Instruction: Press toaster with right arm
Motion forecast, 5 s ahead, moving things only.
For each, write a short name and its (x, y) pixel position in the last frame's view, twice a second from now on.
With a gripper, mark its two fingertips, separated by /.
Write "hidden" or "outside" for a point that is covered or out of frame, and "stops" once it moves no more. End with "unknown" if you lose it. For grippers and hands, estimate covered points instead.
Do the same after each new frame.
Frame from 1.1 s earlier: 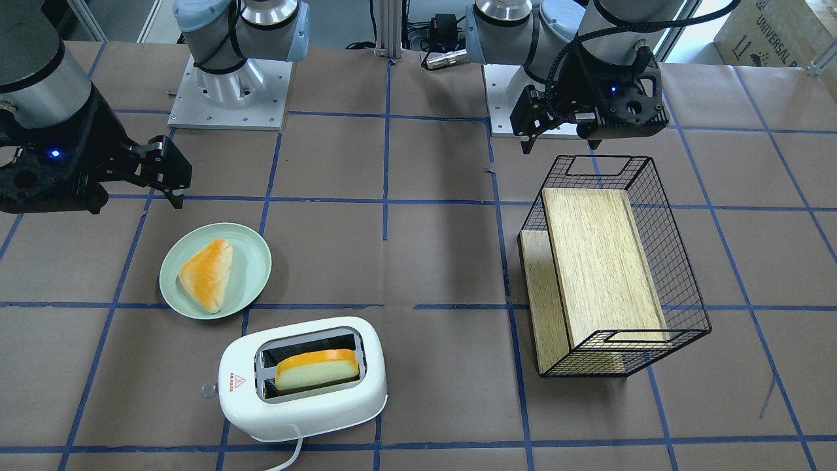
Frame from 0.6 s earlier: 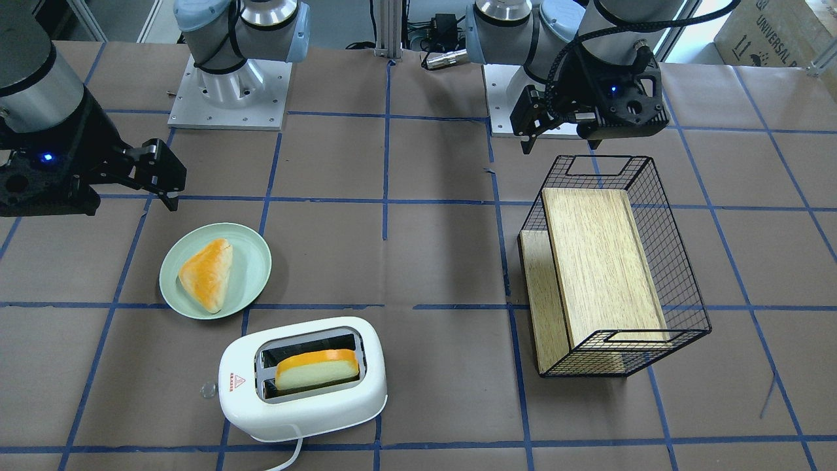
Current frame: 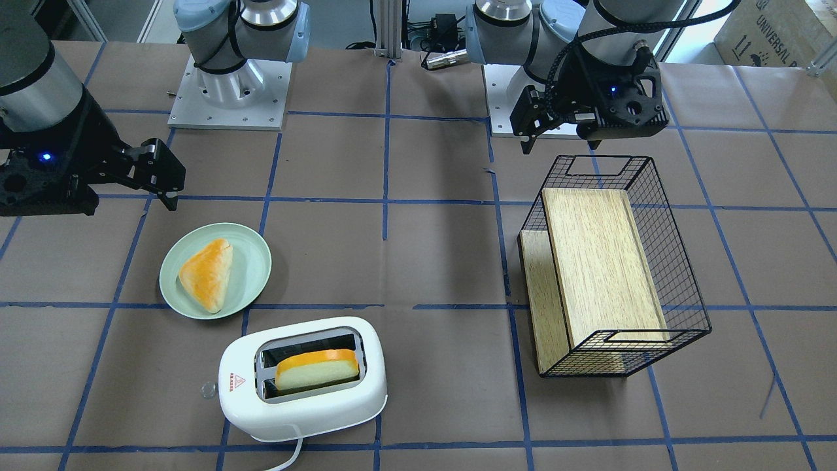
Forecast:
left gripper: (173, 211)/(92, 215) (171, 211)/(90, 216) (170, 213)/(88, 218) (168, 216)/(84, 221) (163, 233)/(88, 235) (151, 276)/(104, 275) (139, 319)/(120, 314) (158, 353)/(146, 352) (186, 384)/(175, 390) (198, 391)/(189, 398) (207, 392)/(199, 400)

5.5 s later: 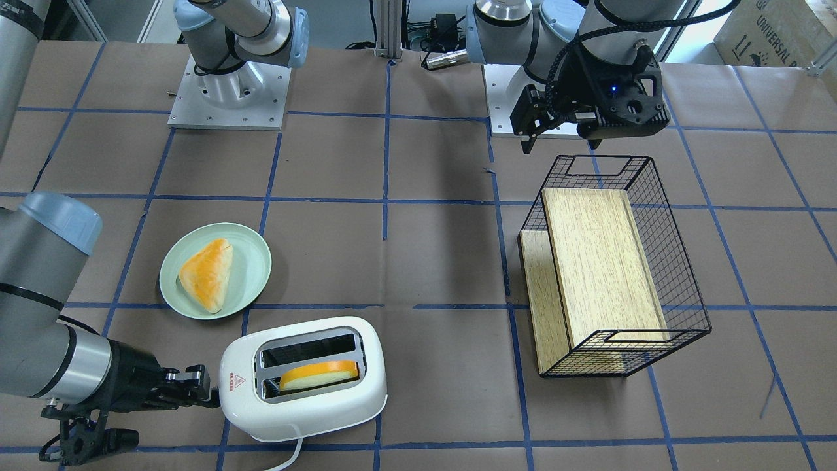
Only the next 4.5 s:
left gripper: (216, 394)/(209, 402) (218, 394)/(211, 402) (219, 392)/(204, 411) (220, 390)/(190, 427) (223, 364)/(177, 409) (229, 290)/(165, 321) (234, 215)/(154, 233) (240, 172)/(161, 184) (238, 160)/(161, 171) (233, 162)/(155, 170)

